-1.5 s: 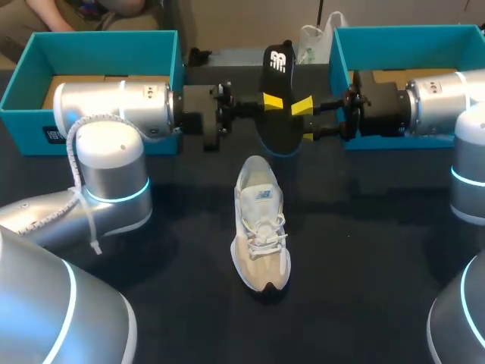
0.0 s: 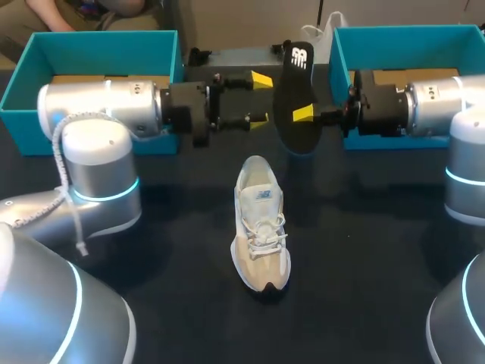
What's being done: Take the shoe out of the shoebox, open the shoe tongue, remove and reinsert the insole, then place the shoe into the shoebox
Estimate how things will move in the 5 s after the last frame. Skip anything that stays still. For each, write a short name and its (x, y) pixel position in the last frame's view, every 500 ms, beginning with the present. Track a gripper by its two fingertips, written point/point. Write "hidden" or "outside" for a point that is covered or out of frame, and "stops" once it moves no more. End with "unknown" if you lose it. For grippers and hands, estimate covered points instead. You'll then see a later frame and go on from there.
black insole: (297, 101) (289, 94) (282, 87) (273, 86) (271, 86) (271, 86) (267, 90) (264, 93) (259, 106) (255, 121) (255, 124)
robot's left gripper: (270, 85)/(267, 117) (244, 86)/(242, 127) (227, 109)/(224, 152) (218, 129)/(209, 170) (218, 128)/(209, 169) (216, 133)/(207, 174) (213, 155)/(205, 194) (221, 165)/(215, 201) (229, 172)/(225, 207) (231, 173)/(226, 207) (231, 168)/(226, 202)
robot's right gripper: (294, 119)/(294, 120) (293, 118)/(293, 119) (279, 119)/(279, 119) (271, 119)/(270, 119) (271, 119)/(270, 119) (270, 119)/(270, 118) (264, 126)/(263, 126) (262, 129)/(262, 129) (258, 136)/(258, 135) (253, 153)/(252, 153) (253, 155)/(253, 154)

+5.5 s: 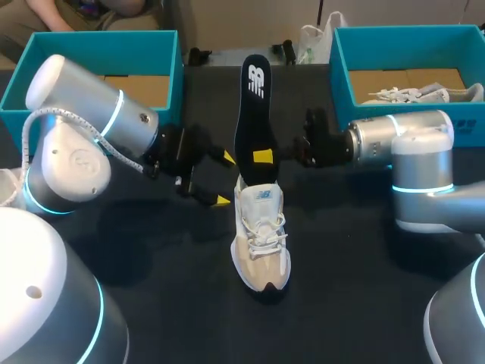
black insole: (256, 128) (255, 135) (255, 144) (256, 153) (256, 162) (256, 161) (256, 161) (258, 172) (258, 181) (258, 181) (258, 189)
robot's right gripper: (253, 158)/(253, 157) (252, 163)/(252, 162) (251, 172)/(251, 172) (253, 185)/(253, 184) (253, 191)/(253, 190) (250, 186)/(250, 180) (249, 174)/(249, 171) (252, 183)/(252, 182) (251, 194)/(251, 193) (250, 183)/(250, 180) (250, 190)/(250, 189)

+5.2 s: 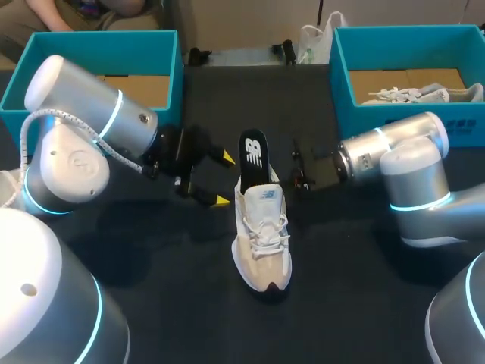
black insole: (258, 194) (258, 196) (257, 196) (257, 197) (257, 202) (257, 207) (258, 213) (259, 218) (259, 217) (261, 220) (261, 224)
robot's right gripper: (251, 197)/(251, 196) (248, 194)/(249, 191) (250, 183)/(250, 180) (251, 183)/(251, 182) (253, 200)/(253, 199) (250, 193)/(251, 191) (251, 194)/(251, 194) (252, 205)/(252, 205) (250, 194)/(252, 193) (257, 192)/(258, 192) (257, 202)/(257, 202)

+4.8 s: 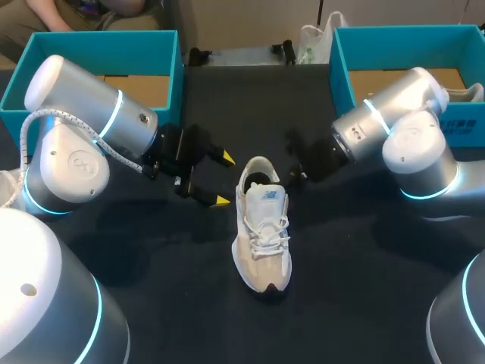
robot's left gripper: (231, 168)/(227, 202) (231, 168)/(227, 202) (231, 168)/(227, 202) (231, 168)/(227, 202) (231, 168)/(227, 202) (231, 168)/(227, 202) (220, 155)/(211, 190) (185, 133)/(175, 167) (150, 110)/(141, 144) (142, 102)/(136, 137) (143, 103)/(136, 137)
robot's right gripper: (258, 202)/(258, 202) (254, 195)/(257, 194) (250, 188)/(255, 186) (255, 174)/(260, 171) (262, 148)/(266, 143) (280, 132)/(285, 128) (289, 135)/(289, 135) (284, 138)/(284, 138) (284, 141)/(284, 141) (267, 149)/(267, 149) (260, 169)/(260, 169)

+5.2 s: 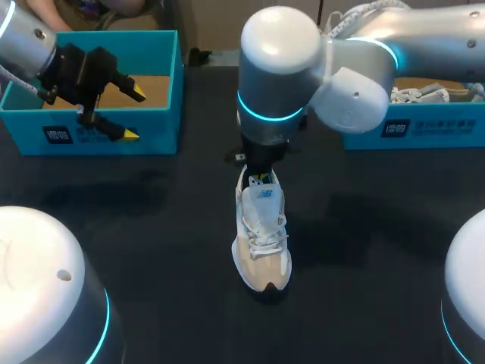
robot's right gripper: (257, 177)/(257, 177) (261, 191)/(261, 191) (262, 205)/(262, 205) (264, 212)/(264, 212) (264, 194)/(264, 194) (260, 197)/(260, 197) (261, 184)/(261, 184) (258, 189)/(258, 189) (255, 195)/(255, 195) (257, 193)/(257, 193) (252, 200)/(259, 200)

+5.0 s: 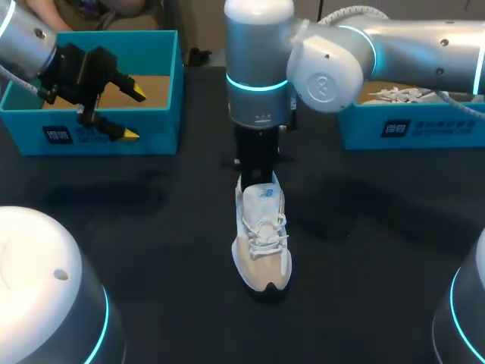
robot's right gripper: (252, 200)/(259, 200) (239, 204)/(269, 201) (236, 204)/(276, 200) (240, 192)/(281, 186) (237, 189)/(280, 183) (246, 211)/(269, 210) (249, 218)/(277, 215) (257, 215)/(277, 213) (255, 204)/(275, 201) (256, 194)/(274, 189) (256, 191)/(274, 185)

